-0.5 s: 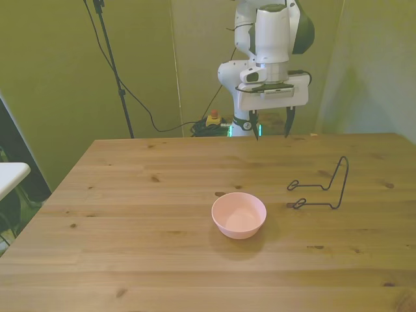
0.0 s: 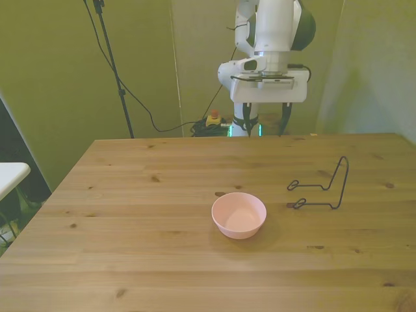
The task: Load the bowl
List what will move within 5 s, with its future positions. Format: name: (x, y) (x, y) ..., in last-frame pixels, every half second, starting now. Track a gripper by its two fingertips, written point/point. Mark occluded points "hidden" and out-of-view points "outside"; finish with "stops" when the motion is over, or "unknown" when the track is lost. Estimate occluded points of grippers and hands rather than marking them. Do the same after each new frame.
pink bowl: (239, 215) (239, 215) (239, 215) (238, 215) (232, 216) (228, 215) (256, 184) (293, 146) (317, 151) (317, 158) (320, 169)
gripper: (250, 134)/(278, 134) (233, 164)/(265, 165) (233, 201)/(266, 203) (231, 210)/(264, 212) (238, 213)/(258, 214) (247, 216)/(254, 217) (265, 201)/(265, 201) (316, 136)/(316, 136) (335, 138)/(335, 138) (332, 143)/(332, 143) (333, 151)/(333, 151)

